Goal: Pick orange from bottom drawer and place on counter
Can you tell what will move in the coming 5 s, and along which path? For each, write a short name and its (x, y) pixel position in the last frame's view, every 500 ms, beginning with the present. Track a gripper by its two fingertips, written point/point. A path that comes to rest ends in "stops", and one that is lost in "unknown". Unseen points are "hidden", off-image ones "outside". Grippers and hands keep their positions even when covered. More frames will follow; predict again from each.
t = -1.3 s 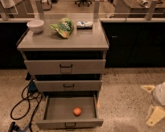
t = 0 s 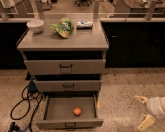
white gripper with yellow fingers: (138, 129)/(134, 96) (128, 114)/(132, 86) (123, 104)/(130, 81) (121, 103)/(127, 80) (115, 101)/(121, 78) (99, 106)/(104, 83) (93, 107)/(100, 86) (86, 108)/(95, 88) (80, 108)/(91, 89) (79, 109)/(90, 91) (78, 111)/(90, 93)

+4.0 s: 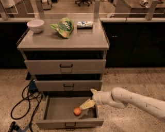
white gripper with yellow fingers: (80, 108)/(91, 89) (79, 109)/(90, 91) (78, 111)/(90, 93) (73, 112)/(86, 96) (70, 111)/(84, 98) (69, 111)/(83, 100) (70, 111)/(84, 101) (73, 108)/(85, 100) (74, 109)/(85, 101) (74, 112)/(84, 103) (73, 114)/(81, 105)

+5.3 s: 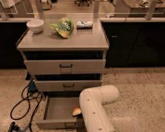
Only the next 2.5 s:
orange: (77, 111) (77, 111) (78, 111) (76, 109) (67, 105) (55, 106)
white gripper with yellow fingers: (72, 114)/(80, 105) (73, 114)/(80, 106) (74, 114)/(78, 108) (76, 113)/(80, 109) (80, 112)/(81, 110) (80, 112)/(81, 110)

